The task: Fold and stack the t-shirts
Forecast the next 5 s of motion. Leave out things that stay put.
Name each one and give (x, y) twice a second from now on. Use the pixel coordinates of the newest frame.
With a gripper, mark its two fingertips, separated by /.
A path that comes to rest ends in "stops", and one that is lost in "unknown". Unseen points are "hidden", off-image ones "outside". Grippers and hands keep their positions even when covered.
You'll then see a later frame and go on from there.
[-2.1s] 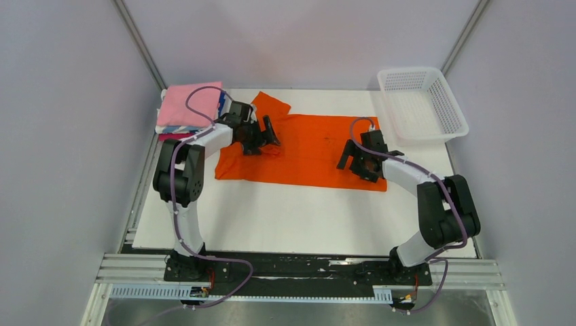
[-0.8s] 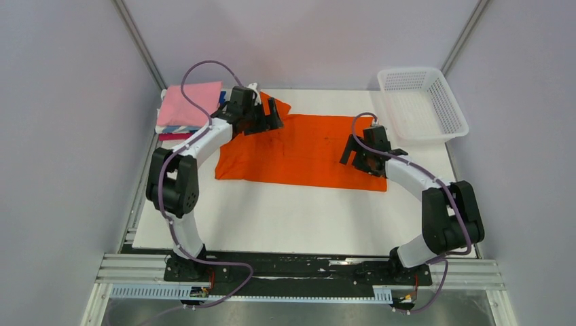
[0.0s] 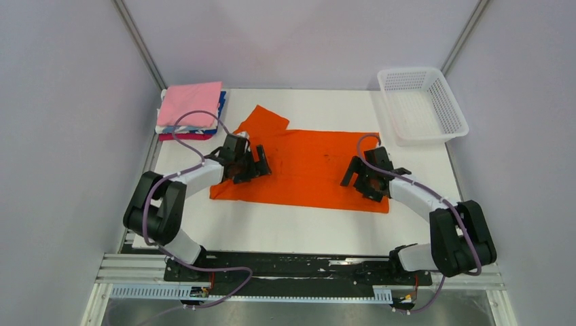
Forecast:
orange t-shirt: (300, 166) (296, 193) (295, 197) stops
robot's left gripper: (251, 178)/(271, 172) (245, 210)/(266, 204) (242, 217)/(264, 211) (239, 166)/(263, 159) (236, 129)/(257, 124) (241, 137)/(257, 134) (245, 138)/(251, 137) (249, 140)/(249, 140) (251, 139)/(251, 139) (250, 142)/(250, 142) (249, 145)/(249, 145)
robot's right gripper: (341, 185)/(364, 196) (341, 208)/(364, 221) (342, 212)/(365, 225) (343, 178)/(367, 188) (345, 172)/(371, 180) (350, 172)/(375, 180) (350, 172)/(376, 180) (357, 161)/(382, 171) (357, 146)/(375, 152) (363, 155)/(377, 159) (372, 160)/(373, 161)

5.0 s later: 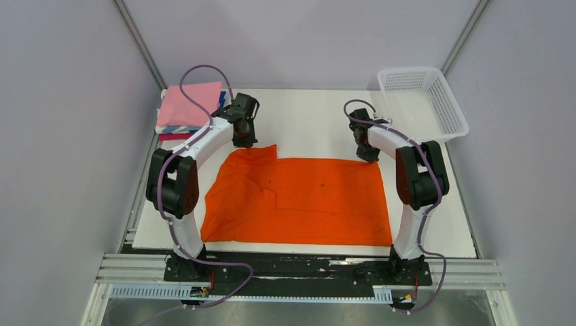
orange t-shirt: (295, 199) (296, 202) (297, 211) (297, 212) (297, 213) (297, 213) (298, 212) (302, 200) (311, 164) stops
robot's left gripper: (249, 146)/(249, 146) (245, 155)/(245, 155) (236, 173)/(236, 173) (234, 191)/(234, 191) (232, 211)/(232, 211) (221, 225)/(245, 219) (240, 204)/(263, 196) (248, 172)/(268, 161) (300, 111)/(313, 100) (319, 108)/(329, 97) (313, 110)/(327, 101)
robot's right gripper: (372, 161)/(372, 161) (373, 172)/(373, 172) (377, 183)/(377, 183) (375, 184)/(376, 184) (376, 190)/(377, 190) (371, 197)/(394, 207) (344, 180)/(368, 190) (333, 191)/(356, 198) (310, 221)/(330, 220) (285, 225)/(303, 220) (296, 195)/(317, 189)

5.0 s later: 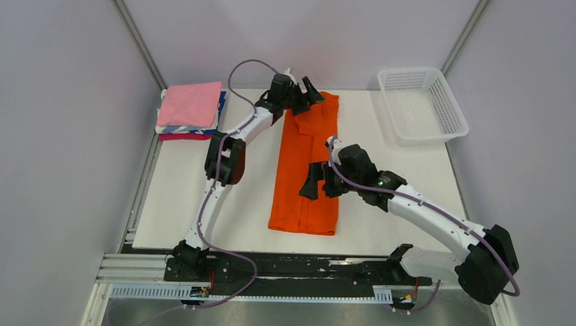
orange t-shirt: (307, 164) (307, 164) (307, 164) (307, 164) (307, 164) (309, 163) (309, 153) (309, 145) (309, 140) stops
robot's left gripper: (312, 109)/(326, 100) (275, 141)/(297, 137) (256, 211)/(274, 208) (266, 222)/(278, 221) (275, 225)/(275, 225) (282, 225)/(282, 225) (290, 190)/(290, 190) (283, 160)/(283, 160) (284, 140)/(284, 140) (279, 133)/(293, 126) (266, 149)/(284, 140)
robot's right gripper: (300, 193)/(321, 189) (330, 211)/(352, 218) (335, 226)/(343, 230) (334, 231)/(337, 233) (334, 233)/(335, 234) (333, 228)/(333, 228) (331, 198)/(332, 198) (338, 166)/(338, 166) (338, 148)/(338, 149) (339, 134)/(345, 139) (336, 147)/(353, 160)

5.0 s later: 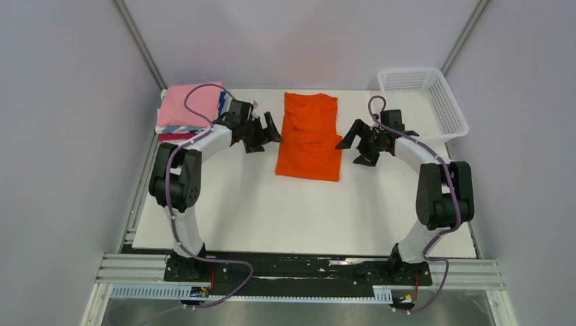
orange t-shirt: (310, 138) (310, 138) (310, 138) (303, 150) (296, 160) (293, 160) (293, 157) (293, 148) (292, 148) (292, 149) (293, 166)
robot's left gripper: (266, 149)/(284, 141) (271, 174)/(285, 169) (281, 173)/(281, 173) (276, 194)/(276, 194) (262, 177)/(262, 177) (255, 161)/(255, 161) (257, 141)/(257, 141) (263, 126)/(263, 126) (257, 118)/(273, 107) (272, 125)/(288, 116) (272, 133)/(287, 124)
robot's right gripper: (336, 147)/(353, 160) (331, 175)/(345, 184) (334, 179)/(336, 180) (336, 190)/(336, 190) (332, 164)/(332, 164) (328, 155)/(328, 156) (328, 139)/(328, 139) (327, 128)/(327, 128) (326, 116)/(337, 129) (300, 113)/(312, 124) (307, 125)/(318, 137)

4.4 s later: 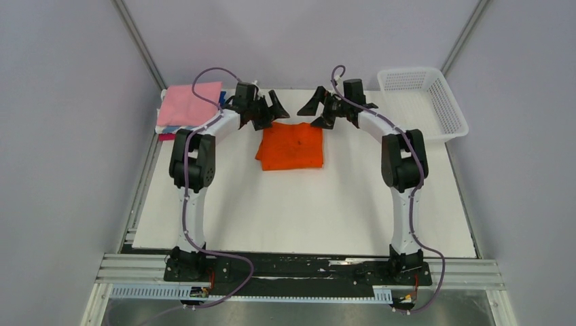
orange t-shirt: (292, 147) (293, 164) (294, 176) (292, 178) (292, 177) (297, 175) (301, 170) (270, 153) (233, 122) (210, 98) (203, 89)
robot's left gripper: (272, 125)/(288, 116) (272, 133)/(287, 123) (264, 162)/(283, 154) (253, 169)/(273, 162) (249, 191)/(269, 181) (267, 182)/(283, 175) (285, 171)/(285, 171) (250, 145)/(250, 145) (215, 107)/(215, 107) (210, 85)/(210, 85) (200, 70)/(200, 70)
robot's right gripper: (300, 113)/(312, 123) (307, 124)/(318, 136) (308, 146)/(323, 157) (300, 172)/(315, 178) (303, 186)/(320, 194) (323, 175)/(343, 181) (346, 172)/(368, 181) (355, 173)/(378, 182) (362, 172)/(385, 183) stops

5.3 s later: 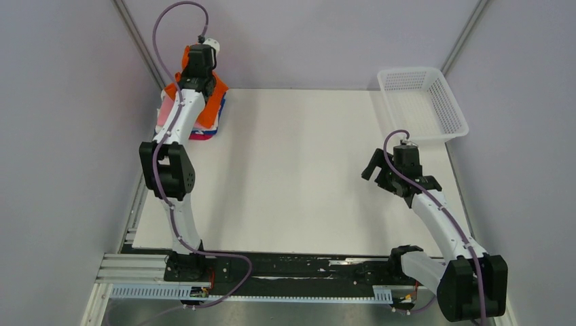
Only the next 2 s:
robot's left gripper: (187, 76)/(187, 76) (175, 91)/(175, 91) (161, 99)/(176, 98) (149, 102)/(172, 96) (165, 92)/(189, 82)
robot's right gripper: (364, 174)/(387, 185) (366, 173)/(389, 185) (365, 170)/(389, 182) (365, 167)/(389, 179) (367, 159)/(391, 172)

